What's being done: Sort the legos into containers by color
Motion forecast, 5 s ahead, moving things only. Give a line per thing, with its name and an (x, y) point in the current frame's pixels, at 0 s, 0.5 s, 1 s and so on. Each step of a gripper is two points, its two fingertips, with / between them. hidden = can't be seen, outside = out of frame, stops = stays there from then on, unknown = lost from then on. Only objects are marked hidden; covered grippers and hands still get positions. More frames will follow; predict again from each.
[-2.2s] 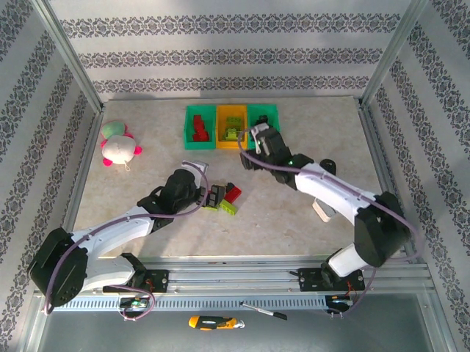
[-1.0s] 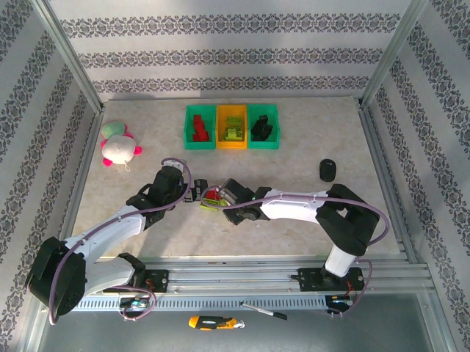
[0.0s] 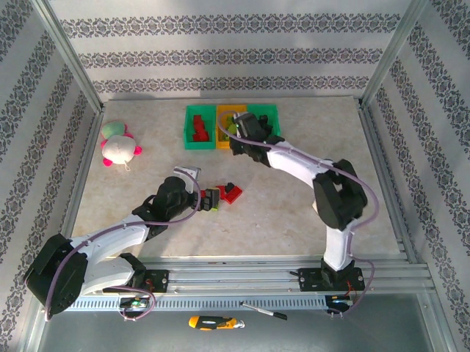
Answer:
lime green lego brick: (210, 205) (210, 205) (210, 205) (210, 205) hidden hidden (228, 162) hidden hidden (228, 121) (228, 121)
robot's left gripper: (194, 182)/(217, 190) (193, 183)/(216, 190) (189, 187)/(213, 193) (190, 200)/(215, 205) (195, 205)/(219, 210) (200, 207)/(215, 211) (214, 178)/(230, 182) (223, 137)/(238, 140) (225, 118)/(248, 124) (205, 131)/(230, 136) (168, 161)/(195, 161)
robot's right gripper: (235, 140)/(239, 140) (227, 121)/(231, 121) (225, 130)/(240, 128) (243, 171)/(262, 159) (247, 194)/(265, 180) (246, 198)/(262, 183) (246, 196)/(263, 181) (247, 192)/(265, 177) (249, 191)/(266, 176) (242, 197)/(259, 183) (227, 203)/(243, 189)

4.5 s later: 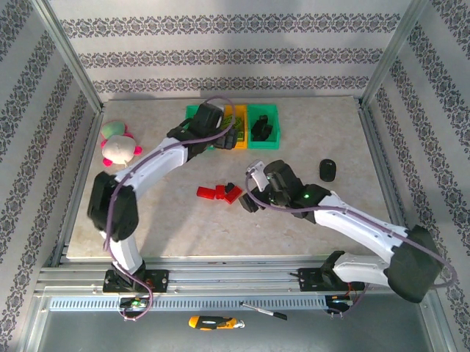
wide red lego brick: (233, 194) hidden hidden hidden (204, 125) (199, 121) stops
robot's left gripper: (205, 131)/(231, 136) (169, 161)/(195, 161) (167, 162)/(193, 161) (166, 165)/(192, 164) (159, 184)/(185, 182) (160, 186)/(186, 184) (176, 190)/(201, 193) (189, 199)/(213, 205) (190, 197)/(214, 202) (198, 189)/(219, 193) (201, 190)/(215, 193)
robot's right gripper: (242, 197)/(259, 183) (227, 203)/(243, 189) (227, 201)/(237, 192) (229, 190)/(240, 181) (205, 137)/(217, 130) (195, 118)/(210, 113) (208, 131)/(227, 123) (236, 160)/(256, 151) (236, 181)/(256, 169) stops

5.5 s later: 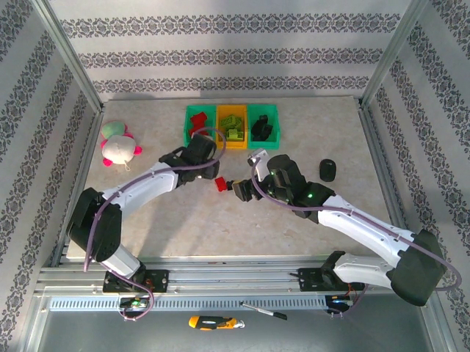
small black lego brick: (231, 186) (231, 186) (231, 186) hidden hidden hidden hidden hidden hidden (268, 128) (268, 128)
robot's left gripper: (197, 164)/(212, 167) (196, 120)/(210, 121) (191, 117)/(214, 118) (173, 131)/(200, 132) (154, 172)/(181, 172) (155, 176)/(181, 176) (157, 177)/(183, 177) (170, 177)/(195, 177) (177, 174)/(202, 175) (203, 160)/(221, 174) (215, 162)/(228, 178)
robot's right gripper: (235, 183)/(255, 171) (232, 183)/(251, 170) (232, 182)/(252, 169) (230, 185)/(250, 176) (223, 191)/(240, 185) (226, 186)/(238, 182) (231, 179)/(238, 177) (255, 132)/(263, 132) (255, 121)/(267, 122) (255, 139)/(273, 137) (263, 166)/(282, 165)

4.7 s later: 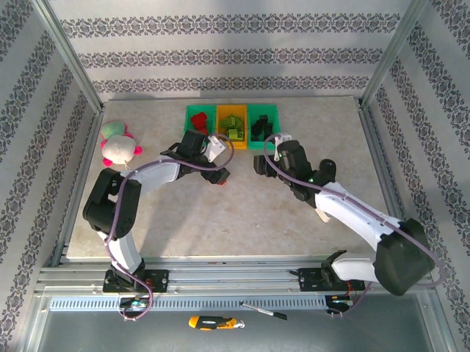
small red lego brick: (220, 177) hidden hidden hidden hidden (200, 125) (202, 125) (204, 126) stops
robot's left gripper: (211, 158)/(226, 173) (215, 166)/(228, 181) (217, 173)/(222, 179) (204, 156)/(212, 162) (191, 129)/(200, 132) (199, 110)/(211, 113) (185, 116)/(209, 121) (158, 147)/(184, 152) (145, 166)/(171, 170) (136, 165)/(161, 165) (138, 164)/(163, 164)
robot's right gripper: (258, 157)/(277, 156) (264, 167)/(282, 166) (263, 169)/(281, 169) (248, 174)/(266, 171) (219, 168)/(238, 161) (220, 166)/(240, 160) (234, 160)/(258, 154) (287, 156)/(314, 155) (303, 166)/(329, 166) (305, 160)/(330, 161) (305, 159)/(331, 160)

